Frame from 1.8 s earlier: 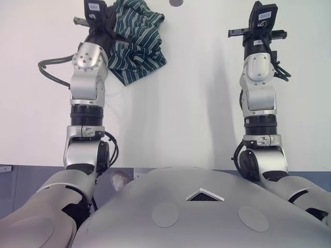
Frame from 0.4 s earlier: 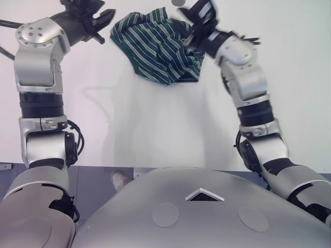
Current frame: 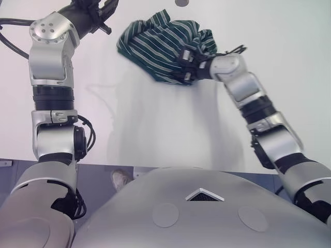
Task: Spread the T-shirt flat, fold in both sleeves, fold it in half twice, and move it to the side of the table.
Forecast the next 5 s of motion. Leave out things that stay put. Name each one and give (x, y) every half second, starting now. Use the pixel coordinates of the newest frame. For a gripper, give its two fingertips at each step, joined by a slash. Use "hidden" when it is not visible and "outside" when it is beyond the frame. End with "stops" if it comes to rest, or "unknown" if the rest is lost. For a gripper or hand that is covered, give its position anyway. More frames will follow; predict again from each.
green striped T-shirt: (165, 50) (185, 53) (185, 53) (185, 51) (184, 48) (188, 38) (201, 18) (162, 3) (180, 40) (194, 69) (193, 71)
left gripper: (110, 0)/(118, 0) (114, 5)/(124, 12) (126, 24)/(132, 35) (134, 39)/(138, 46) (143, 54)/(144, 58) (148, 63)/(148, 65) outside outside outside (170, 74)/(169, 77) (165, 73)/(165, 77)
right gripper: (170, 74)/(173, 61) (190, 88)/(193, 76) (195, 82)/(195, 79) (197, 68)/(197, 65) (198, 54)/(198, 51) (199, 45)/(199, 42) outside outside outside (224, 117)/(221, 105) (235, 95)/(234, 85)

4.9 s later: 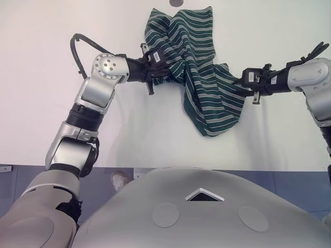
green striped T-shirt: (194, 69) (191, 77) (189, 82) (188, 82) (187, 85) (187, 79) (188, 73) (189, 70) stops
left gripper: (172, 70)/(172, 73) (135, 88)/(135, 91) (116, 89)/(118, 94) (159, 43)/(161, 47) (146, 57)/(146, 59) (132, 69)/(132, 71) (118, 81)/(118, 83) (118, 85)/(119, 87) (150, 91)/(150, 93) (161, 88)/(161, 91) (150, 78)/(151, 80)
right gripper: (233, 93)/(232, 83) (242, 102)/(242, 93) (242, 97)/(242, 89) (211, 49)/(211, 45) (224, 53)/(224, 50) (227, 36)/(228, 33) (230, 18)/(232, 16) (232, 15)/(234, 13) (233, 28)/(235, 26) (241, 60)/(243, 58) (251, 92)/(252, 90)

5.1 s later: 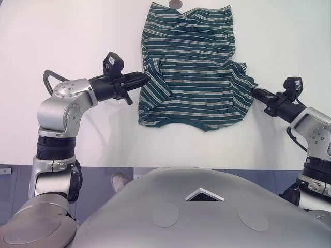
green striped T-shirt: (191, 69) (188, 68) (187, 68) (187, 69) (186, 64) (183, 53) (181, 46) (180, 48) (176, 51) (172, 54) (168, 57)
left gripper: (149, 77)/(150, 79) (138, 63)/(143, 70) (139, 77)/(141, 90) (147, 99)/(146, 107) (144, 84)/(144, 87) (135, 49)/(135, 52) (147, 22)/(148, 24) (156, 45)/(156, 48) (153, 69)/(153, 74) (143, 78)/(144, 87) (144, 86)/(145, 94)
right gripper: (251, 92)/(252, 89) (219, 99)/(220, 96) (224, 110)/(224, 99) (230, 117)/(230, 108) (231, 85)/(232, 83) (239, 33)/(241, 31) (224, 20)/(225, 18) (217, 39)/(217, 37) (218, 54)/(218, 50) (216, 73)/(216, 63) (209, 82)/(209, 73)

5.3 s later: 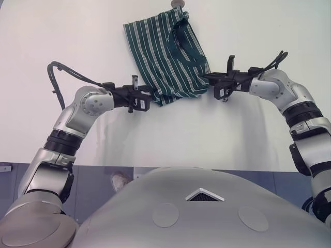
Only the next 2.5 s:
green striped T-shirt: (168, 57) (186, 71) (183, 54) (224, 64) (276, 80) (328, 97)
left gripper: (155, 89)/(155, 92) (152, 75)/(152, 78) (153, 32)/(154, 35) (146, 23)/(148, 25) (138, 23)/(139, 24) (129, 23)/(131, 23)
right gripper: (202, 78)/(202, 75) (218, 97)/(217, 94) (230, 46)/(230, 44) (251, 26)/(252, 24) (274, 14)/(276, 12) (297, 2)/(300, 0)

